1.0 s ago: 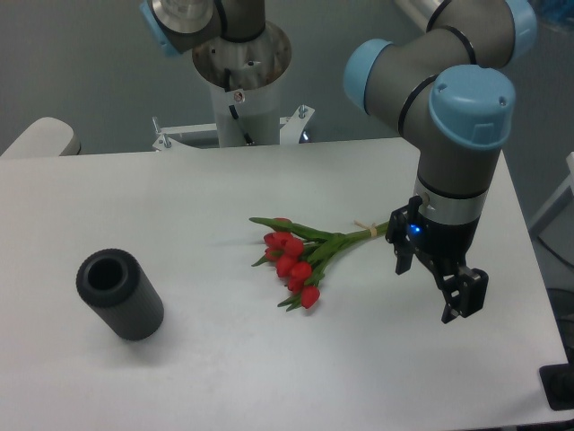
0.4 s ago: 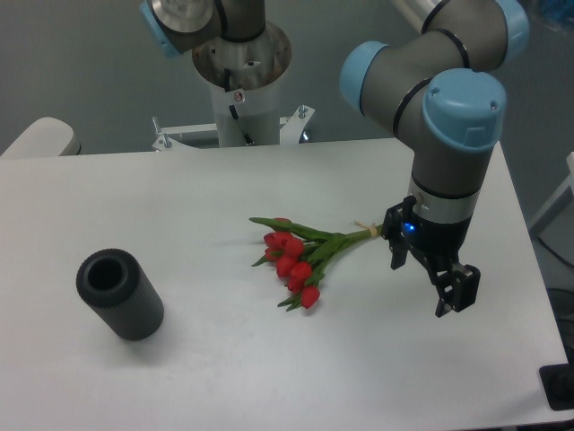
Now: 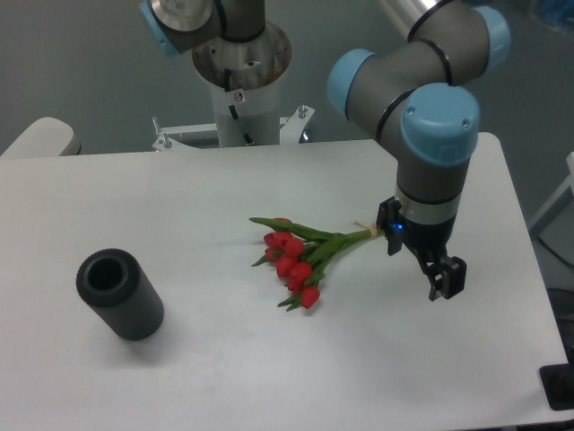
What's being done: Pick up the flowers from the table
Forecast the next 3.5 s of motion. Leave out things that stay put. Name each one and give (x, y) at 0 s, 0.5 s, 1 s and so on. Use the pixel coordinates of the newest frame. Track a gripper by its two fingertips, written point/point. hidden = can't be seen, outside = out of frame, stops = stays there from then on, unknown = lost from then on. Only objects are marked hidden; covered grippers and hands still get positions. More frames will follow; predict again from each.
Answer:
red tulip bouquet: (321, 250) (321, 250) (321, 250) (321, 250) (321, 250) (321, 251) (332, 261) (325, 283)
gripper: (434, 296)/(395, 254) (414, 274)/(378, 236) (386, 262)/(355, 225) (361, 257)/(333, 222) (350, 257)/(324, 223) (340, 252)/(328, 237) (349, 256)/(341, 246) (354, 277)/(345, 267)

